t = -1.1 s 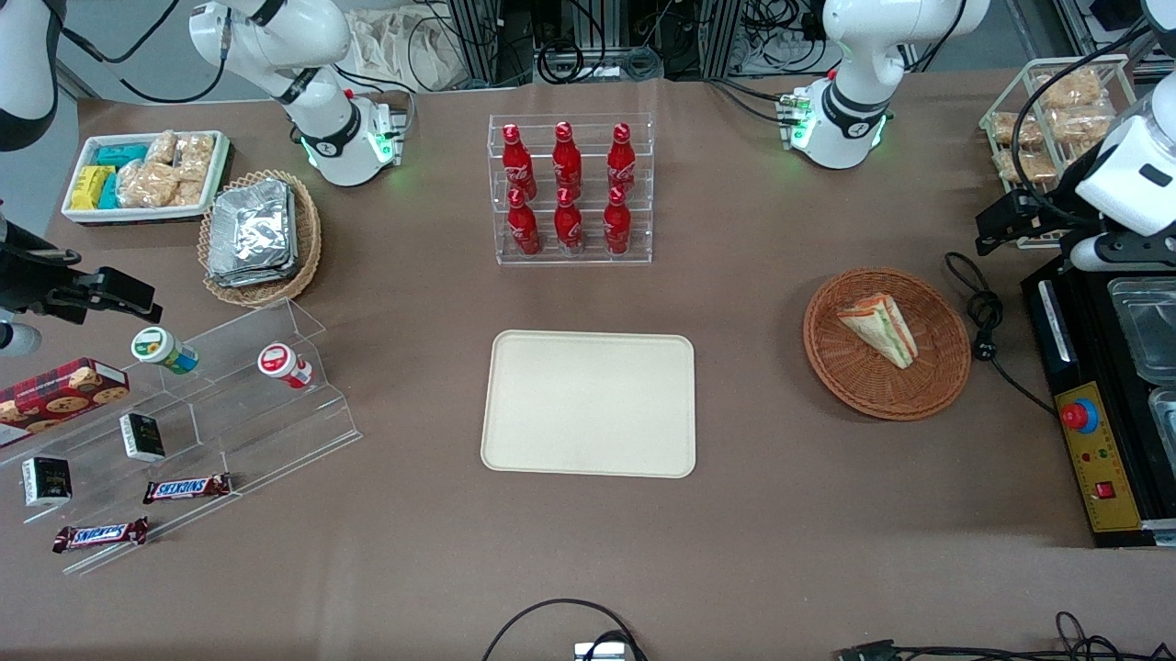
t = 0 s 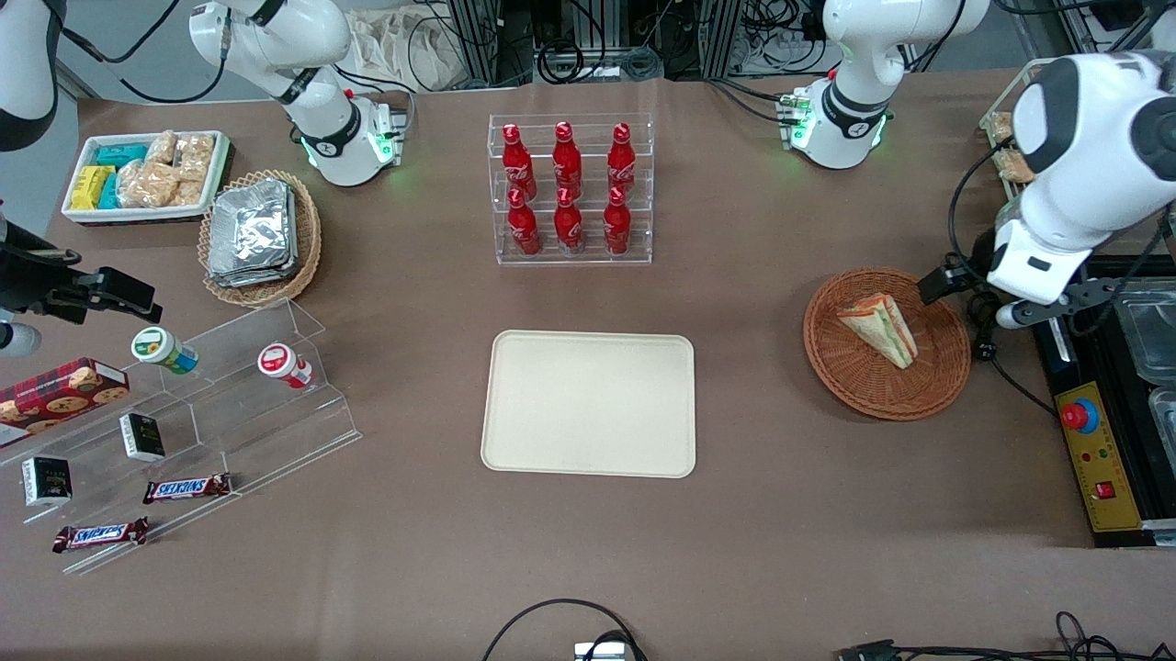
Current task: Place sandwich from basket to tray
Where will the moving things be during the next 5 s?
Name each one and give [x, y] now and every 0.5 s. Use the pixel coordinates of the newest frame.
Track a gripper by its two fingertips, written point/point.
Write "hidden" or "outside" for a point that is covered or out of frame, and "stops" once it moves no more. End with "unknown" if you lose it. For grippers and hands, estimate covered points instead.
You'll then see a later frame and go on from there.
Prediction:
triangular sandwich: [882, 329] [882, 329] [882, 329] [882, 329] [882, 330] [872, 336] [853, 343] [808, 358] [747, 377] [687, 397] [652, 400]
gripper: [927, 299]/[984, 282] [895, 312]/[941, 291] [883, 321]/[924, 299] [869, 335]/[906, 313] [869, 336]/[890, 324] [886, 325]/[895, 321] [877, 325]/[887, 325] [782, 341]/[792, 343] [712, 364]/[721, 367] [671, 385]/[680, 386] [650, 384]/[658, 386]

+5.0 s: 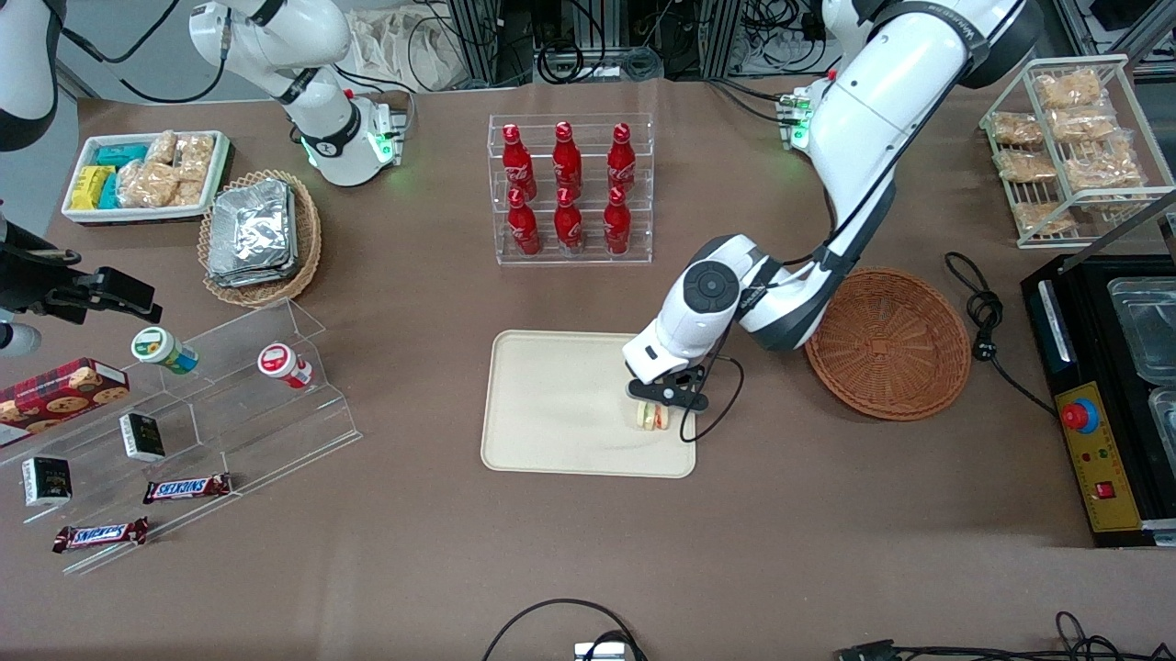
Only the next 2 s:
gripper: [650, 384]/[658, 386] [642, 387]/[669, 392] [659, 411]/[712, 409] [778, 421]/[838, 408] [891, 360]/[964, 359]

